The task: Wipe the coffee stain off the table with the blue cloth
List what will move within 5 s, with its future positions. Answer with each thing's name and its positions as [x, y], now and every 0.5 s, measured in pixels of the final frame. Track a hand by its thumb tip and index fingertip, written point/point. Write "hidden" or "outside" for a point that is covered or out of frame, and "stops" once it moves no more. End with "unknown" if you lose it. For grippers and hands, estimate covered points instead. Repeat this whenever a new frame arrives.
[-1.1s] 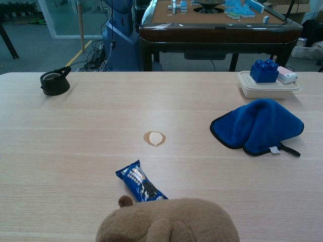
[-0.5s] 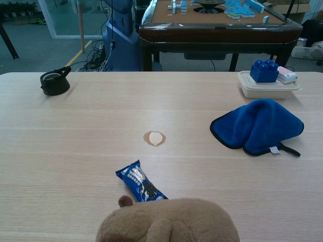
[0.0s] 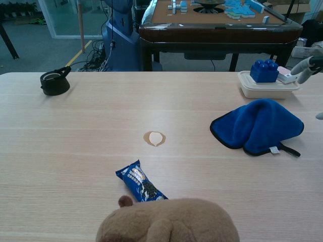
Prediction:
blue cloth with black trim: [258, 127] [258, 127] [258, 126] [224, 105] [170, 104] [147, 121] [147, 134] [163, 127] [157, 135] [154, 138] [172, 125]
five-fingered robot hand: [316, 117]/[292, 73] [284, 123]/[264, 88] [266, 126]/[252, 102] [226, 99]/[219, 81] [169, 96]/[163, 79] [147, 117]/[140, 99] [150, 135]/[141, 118] [168, 129]/[159, 112] [155, 141]/[145, 122] [156, 141]/[146, 123] [179, 125]/[169, 109]

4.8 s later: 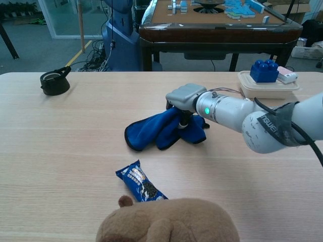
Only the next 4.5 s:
blue cloth with black trim: [167, 128] [179, 121] [155, 139] [158, 144] [197, 132] [253, 110] [284, 115] [289, 120] [286, 135] [286, 135]
blue Oreo snack packet: [141, 185] [141, 185] [141, 185] [147, 186] [152, 185] stops
five-fingered robot hand: [177, 127]/[167, 111] [181, 123]/[173, 107] [149, 145]/[141, 126] [162, 150]/[153, 131] [209, 130]/[198, 113] [263, 96]/[251, 83] [302, 100]/[286, 87] [314, 97]/[291, 53] [322, 93]/[312, 45] outside

